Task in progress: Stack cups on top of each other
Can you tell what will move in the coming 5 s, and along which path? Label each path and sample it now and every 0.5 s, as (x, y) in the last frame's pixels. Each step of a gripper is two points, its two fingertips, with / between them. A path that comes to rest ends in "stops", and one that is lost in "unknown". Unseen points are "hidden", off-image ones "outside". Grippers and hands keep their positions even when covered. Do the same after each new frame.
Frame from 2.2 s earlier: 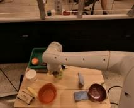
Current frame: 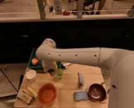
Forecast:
dark metal cup: (52, 72) (55, 70) (58, 69) (59, 71) (58, 72) stops
robot's right gripper: (51, 72)/(50, 72) (55, 71)/(54, 71) (57, 70)/(56, 70) (58, 71)/(57, 71) (60, 72)/(53, 72) (64, 71)/(50, 72) (64, 71)/(50, 72) (64, 71)/(50, 72) (65, 70)/(50, 71) stops

